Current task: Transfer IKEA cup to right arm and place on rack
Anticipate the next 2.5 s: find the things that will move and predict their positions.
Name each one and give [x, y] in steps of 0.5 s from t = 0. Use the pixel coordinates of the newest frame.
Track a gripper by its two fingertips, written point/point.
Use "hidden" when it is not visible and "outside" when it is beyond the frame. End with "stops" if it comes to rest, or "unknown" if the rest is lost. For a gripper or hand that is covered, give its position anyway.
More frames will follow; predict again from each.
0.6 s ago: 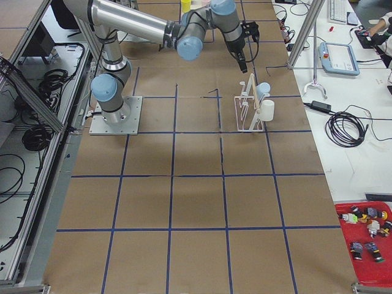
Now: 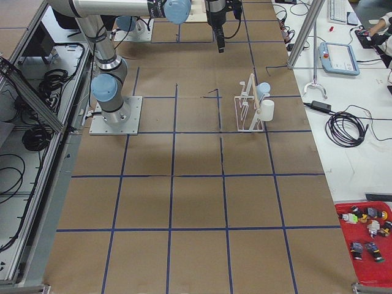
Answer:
robot's right gripper: [218, 39]/[221, 52] [212, 38]/[215, 51] [205, 33]/[208, 46] stops

